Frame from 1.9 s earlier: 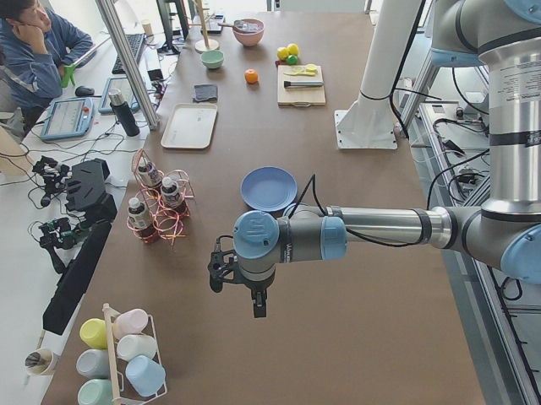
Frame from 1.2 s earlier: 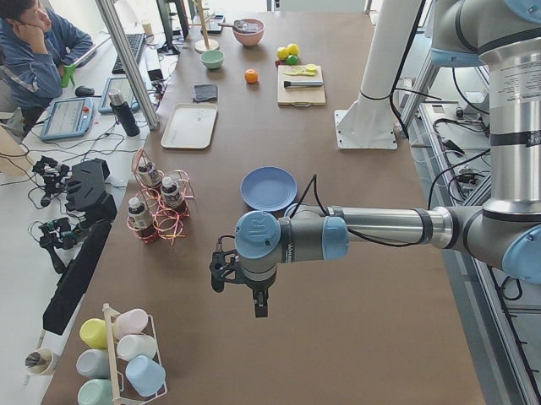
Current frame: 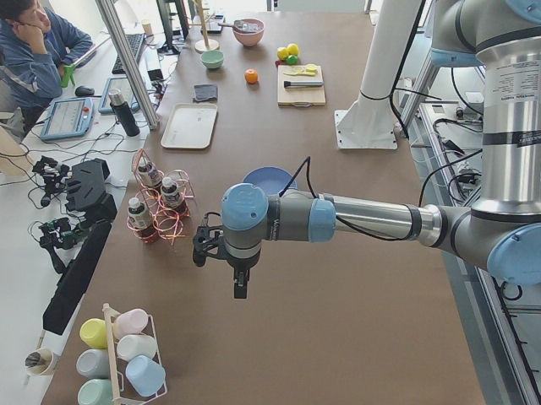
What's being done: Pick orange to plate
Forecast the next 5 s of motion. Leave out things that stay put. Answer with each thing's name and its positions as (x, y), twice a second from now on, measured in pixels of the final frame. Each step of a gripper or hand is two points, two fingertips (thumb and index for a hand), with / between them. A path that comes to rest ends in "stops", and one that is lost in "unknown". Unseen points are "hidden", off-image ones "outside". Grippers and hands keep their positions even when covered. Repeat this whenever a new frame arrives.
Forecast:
blue plate: (269, 188) (269, 188) (269, 188) (269, 188) (269, 188) (269, 188) (268, 184) (267, 179) (265, 168) (258, 139) (255, 126)
left gripper: (240, 298)/(240, 294) (229, 291)/(229, 288) (223, 279)/(224, 275) (227, 255)/(228, 252) (241, 237)/(241, 232) (260, 221)/(260, 216) (264, 213)/(264, 207) (262, 208)/(263, 203) (260, 196)/(261, 191) (255, 163)/(255, 158) (251, 149)/(251, 144)
seated person's hand: (17, 30)/(10, 21) (16, 30)/(10, 23) (16, 31)/(9, 24) (15, 31)/(9, 25) (18, 32)/(14, 24) (21, 32)/(21, 23) (23, 32)/(24, 23) (24, 31)/(25, 22) (25, 31)/(27, 22) stops

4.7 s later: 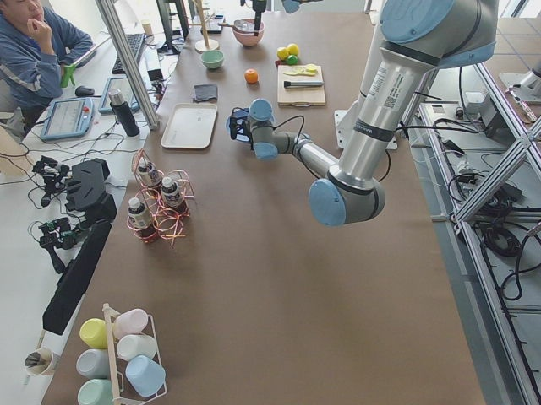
orange: (251, 76) (251, 76) (251, 76) (251, 76) (251, 76) (251, 76) (251, 76) (251, 76) (251, 76) (252, 87) (252, 99)
left gripper: (253, 149)/(253, 143) (249, 150)/(249, 144) (245, 151)/(245, 145) (241, 153)/(241, 145) (213, 190)/(209, 183) (208, 233)/(203, 227) (224, 279)/(220, 273) (230, 296)/(227, 291) stops
right gripper: (256, 36)/(256, 34) (255, 38)/(255, 36) (254, 41)/(254, 38) (253, 43)/(253, 40) (250, 50)/(250, 47) (248, 59)/(249, 55) (247, 69)/(248, 65) (248, 76)/(249, 71) (251, 81)/(251, 75) (250, 92)/(252, 86) (250, 104)/(252, 98)

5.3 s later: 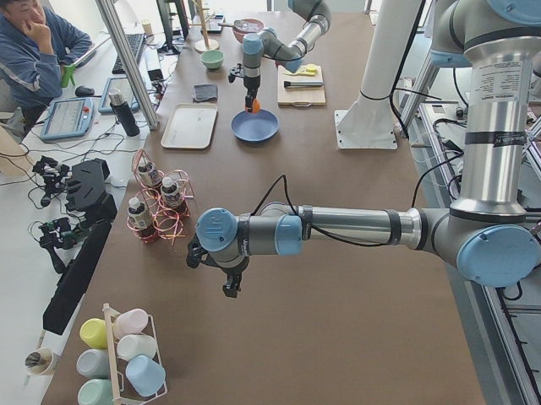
orange: (253, 105) (254, 113) (255, 121) stops
left gripper: (232, 298)/(228, 292) (233, 299)/(230, 293) (234, 300)/(231, 294) (235, 303)/(232, 297) (236, 307)/(233, 301) (236, 310)/(233, 304) stops
right gripper: (249, 111)/(253, 104) (250, 117)/(254, 111) (251, 124)/(255, 118) (246, 112)/(250, 107) (235, 82)/(237, 78) (241, 48)/(242, 44) (251, 27)/(253, 24) outside outside outside outside
seated person's hand: (24, 30)/(25, 21) (28, 29)/(30, 19) (32, 28)/(36, 17) (35, 28)/(39, 16) (38, 28)/(40, 17) (39, 28)/(41, 17) (38, 27)/(40, 16) (37, 26)/(40, 13) (36, 25)/(39, 11) (36, 27)/(41, 15) (37, 29)/(42, 19)

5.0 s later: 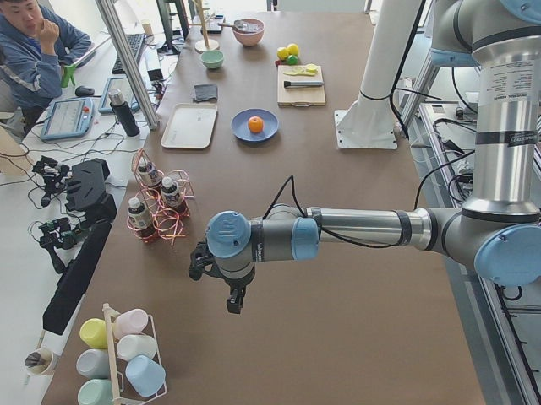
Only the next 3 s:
left gripper: (234, 313)/(232, 307) (237, 314)/(235, 308) (239, 315)/(238, 309) (242, 317)/(240, 311) stops
seated person's hand: (37, 29)/(42, 19) (34, 24)/(40, 15) (30, 20)/(37, 10) (30, 19)/(36, 9) (30, 19)/(36, 9) (30, 20)/(35, 10) (29, 22)/(33, 14)

